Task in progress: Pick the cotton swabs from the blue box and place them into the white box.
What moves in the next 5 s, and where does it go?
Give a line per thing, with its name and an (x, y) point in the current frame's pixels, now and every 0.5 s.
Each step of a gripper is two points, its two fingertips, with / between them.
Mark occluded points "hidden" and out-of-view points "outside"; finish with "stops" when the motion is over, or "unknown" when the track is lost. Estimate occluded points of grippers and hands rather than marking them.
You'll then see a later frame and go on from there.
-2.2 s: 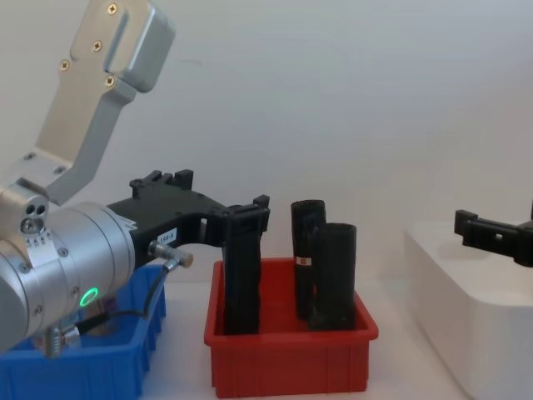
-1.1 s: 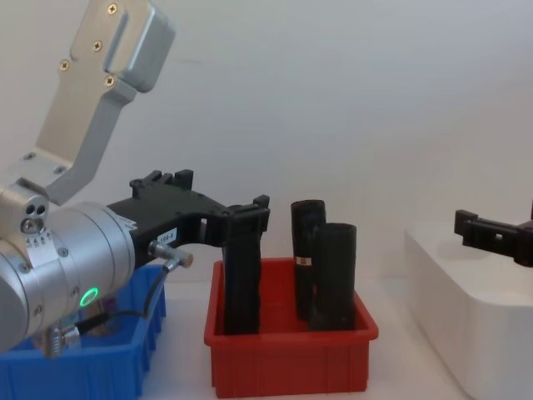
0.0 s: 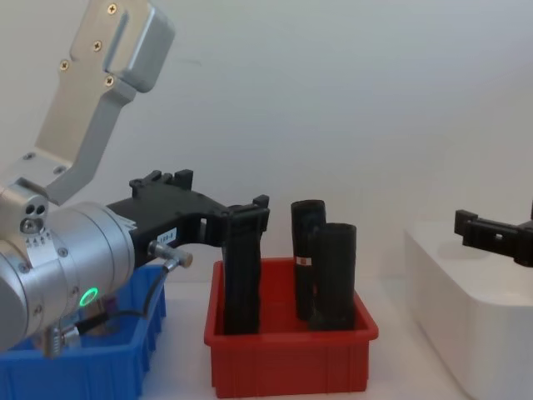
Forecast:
clear swab jar with light blue lid: (56, 336) (56, 336) (56, 336) (56, 336) (56, 336) (56, 336) (56, 334) (55, 327) (82, 277) (133, 225) (199, 192)
left gripper: (186, 179)/(262, 207) (159, 185)/(234, 211) (118, 208)/(190, 227) (72, 237)/(142, 249) (43, 264)/(108, 271) (37, 286)/(93, 294) (31, 304)/(81, 311) (30, 302)/(78, 305) (57, 244)/(104, 249) (110, 188)/(156, 195) (181, 154)/(223, 160)

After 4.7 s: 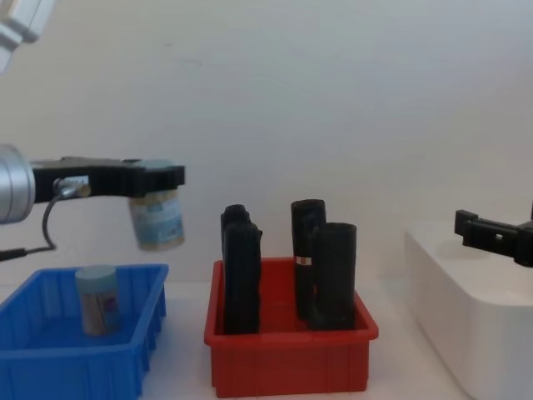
clear swab jar with light blue lid: (156, 205) (227, 184) (277, 178) (305, 174) (312, 174) (314, 174) (315, 173) (315, 173) (314, 174) (310, 176) (309, 179)
left gripper: (134, 168)/(179, 175) (212, 144)/(252, 150) (266, 136)/(306, 142) (295, 132)/(336, 137) (303, 131)/(343, 137) (305, 131)/(346, 136) (306, 131)/(346, 136) (306, 131)/(346, 136) (305, 131)/(346, 136) (303, 131)/(346, 136) (297, 130)/(351, 136)
right gripper: (462, 222)/(531, 208) (462, 222)/(531, 208) (462, 222)/(531, 208) (449, 224)/(522, 209) (403, 230)/(477, 211) (355, 227)/(426, 204) (323, 214)/(392, 190) (297, 204)/(365, 182) (280, 207)/(341, 188) (273, 211)/(323, 195) (273, 214)/(323, 197)

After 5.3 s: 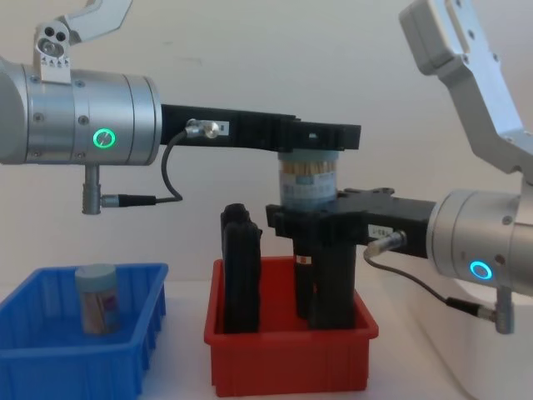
clear swab jar with light blue lid: (308, 181) (368, 171) (471, 158) hidden hidden hidden hidden hidden hidden hidden hidden
left gripper: (294, 129)/(354, 137) (294, 129)/(354, 137) (294, 129)/(354, 137) (294, 129)/(354, 137) (294, 129)/(354, 137) (294, 129)/(354, 137) (294, 129)/(354, 137) (285, 136)/(346, 147) (271, 148)/(334, 164) (240, 163)/(308, 186) (209, 174)/(282, 201)
right gripper: (273, 216)/(322, 199) (331, 202)/(385, 188) (431, 187)/(488, 178) (512, 222)/(528, 216) outside outside outside outside (522, 244)/(531, 240) (486, 231)/(531, 222) (466, 223)/(531, 211)

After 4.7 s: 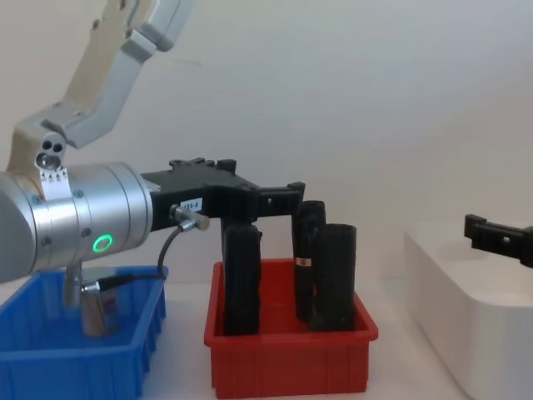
left gripper: (228, 169)/(298, 194) (197, 177)/(272, 205) (186, 179)/(262, 207) stops
right gripper: (472, 226)/(531, 214) (461, 222)/(531, 208) (462, 221)/(531, 208) (462, 221)/(531, 208) (462, 221)/(531, 208) (449, 227)/(518, 213) (416, 241)/(481, 224) (383, 255)/(445, 235) (357, 263)/(416, 240) (335, 266)/(391, 242) (313, 269)/(366, 245)

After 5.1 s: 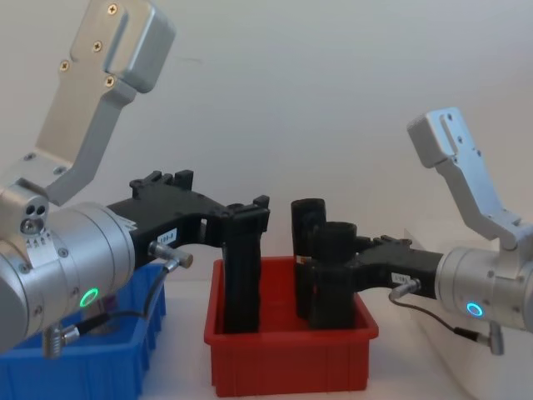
black roll of garbage bags: (333, 287) (333, 284) (333, 282) (342, 232) (372, 173) (427, 149) (484, 169) (504, 232) (525, 296) (529, 308) (529, 308)
right gripper: (308, 269)/(361, 245) (311, 265)/(352, 245) (314, 262)/(344, 245) (328, 208)/(360, 192) (364, 147)/(399, 131) (421, 119)/(459, 105) (473, 127)/(514, 115) (478, 135)/(522, 125) (484, 143)/(530, 135) stops

